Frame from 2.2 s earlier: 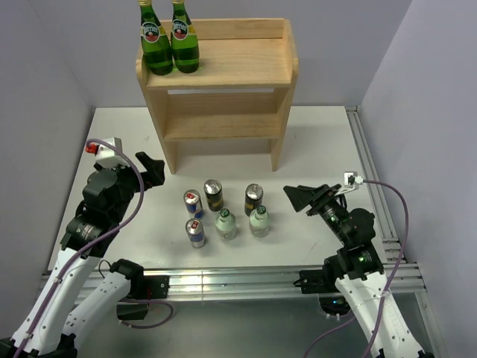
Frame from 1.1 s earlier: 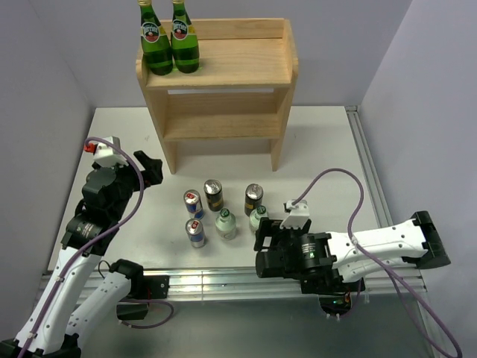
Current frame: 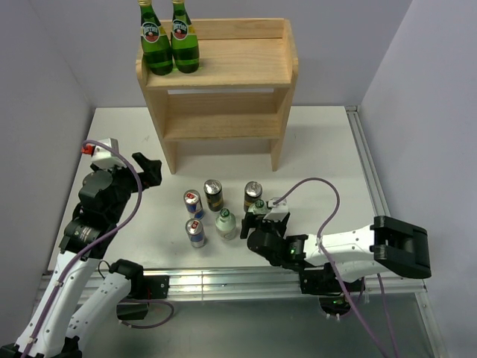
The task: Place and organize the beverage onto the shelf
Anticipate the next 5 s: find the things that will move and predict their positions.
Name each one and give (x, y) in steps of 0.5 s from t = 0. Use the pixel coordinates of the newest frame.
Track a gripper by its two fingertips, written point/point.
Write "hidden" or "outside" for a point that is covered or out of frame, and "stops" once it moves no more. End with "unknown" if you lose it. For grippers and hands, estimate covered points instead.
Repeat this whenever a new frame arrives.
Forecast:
clear glass bottle with green cap: (258, 215) (261, 213) (262, 198) (260, 167) hidden hidden hidden hidden hidden hidden (265, 110)
robot's right gripper: (244, 219)/(268, 219) (248, 208)/(268, 208) (253, 215)/(272, 215) (238, 177)/(259, 175) (232, 127)/(253, 127) (242, 117)/(263, 118) (256, 111)/(276, 115) (258, 104)/(277, 111) (254, 102)/(278, 112) (253, 103)/(277, 113) (253, 112)/(279, 121)

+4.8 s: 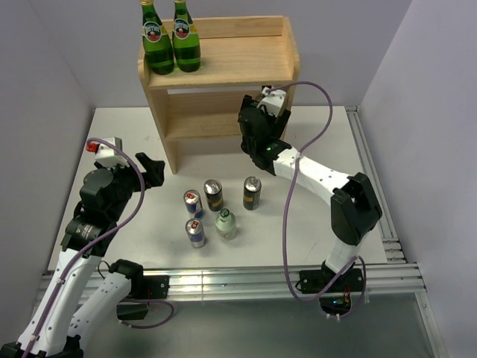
clear glass bottle with green cap: (226, 225) (226, 225) (226, 225) (226, 225) (226, 225) (227, 224) (232, 206) (235, 179) (237, 130) (236, 118) (235, 111)
robot's right gripper: (253, 108)/(278, 117) (249, 124)/(276, 131) (230, 185)/(259, 184) (225, 241)/(250, 231) (212, 236)/(236, 228) (213, 226)/(234, 220) (221, 226)/(240, 220) (216, 184)/(239, 180) (224, 130)/(246, 129) (228, 120)/(249, 120) (227, 112)/(247, 113)

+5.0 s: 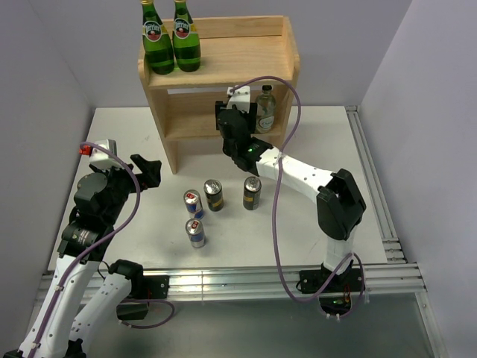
black can with yellow band: (252, 193) (252, 193) (252, 193) (252, 193) (252, 193) (252, 193) (252, 193) (251, 192) (254, 181) (259, 128) (267, 73)
robot's right gripper: (227, 112)/(247, 113) (225, 111)/(250, 113) (223, 111)/(250, 113) (224, 122)/(250, 122) (223, 153)/(251, 151) (242, 208)/(267, 206) (238, 203)/(262, 203) (239, 194)/(258, 194) (246, 191)/(263, 191) (246, 106)/(269, 108) (257, 51)/(280, 54)

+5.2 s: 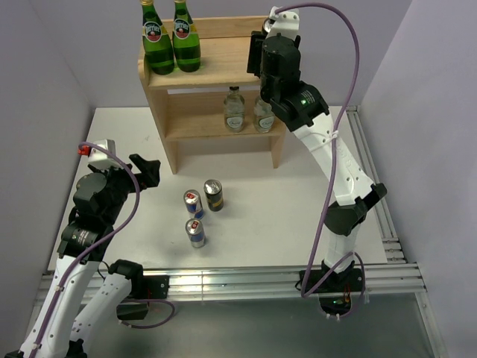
black can with yellow band: (214, 195) (214, 195) (214, 195) (214, 195) (214, 195) (214, 195) (214, 195) (213, 195) (214, 179) (216, 145) (228, 95)
robot's right gripper: (257, 52)/(279, 54) (258, 51)/(284, 54) (253, 50)/(286, 53) (250, 64)/(282, 66) (254, 84)/(287, 86) (228, 198)/(250, 189) (209, 212)/(230, 202) (201, 200)/(223, 191) (204, 193)/(219, 187) (200, 149)/(219, 143) (220, 51)/(246, 50)

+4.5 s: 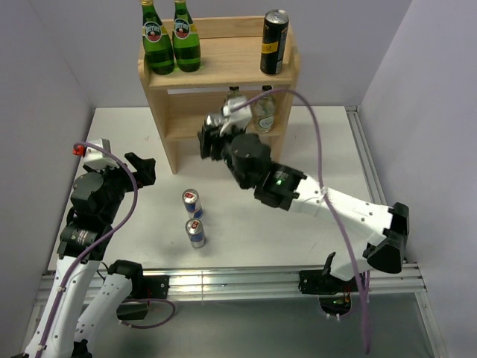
black can with yellow band: (217, 136) (229, 91) (242, 56) (247, 50) (246, 49) (243, 48) (246, 44) stops
robot's left gripper: (126, 164)/(153, 159) (126, 164)/(153, 159) (126, 164)/(153, 159) (126, 164)/(153, 159) (127, 164)/(153, 159) (126, 164)/(153, 159) (126, 164)/(153, 159) (126, 164)/(152, 159) (126, 164)/(152, 159) (126, 164)/(153, 159) (143, 172)/(166, 167)
robot's right gripper: (199, 132)/(220, 126) (221, 51)/(247, 50) (232, 46)/(256, 45) (238, 42)/(262, 41) (235, 43)/(259, 43) (228, 40)/(263, 40) (228, 41)/(261, 42) (226, 57)/(259, 57) (228, 69)/(261, 70) (225, 61)/(262, 62) (238, 146)/(271, 142)

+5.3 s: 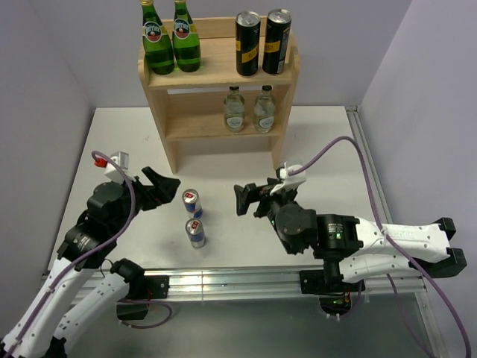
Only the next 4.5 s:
robot's left gripper: (157, 187)/(179, 180) (183, 239)/(210, 235) (174, 240)/(202, 240) (185, 230)/(210, 226) (191, 227)/(209, 225) (191, 226)/(207, 224) (194, 188)/(212, 187) (179, 141)/(195, 139) (173, 129)/(189, 127) (174, 124)/(190, 121)
robot's right gripper: (236, 185)/(266, 178) (244, 206)/(273, 200) (254, 209)/(282, 204) (258, 212)/(286, 207) (263, 212)/(290, 208) (266, 213)/(292, 210) (266, 213)/(292, 210) (269, 211)/(295, 209) (273, 212)/(298, 210) (273, 213)/(298, 211)

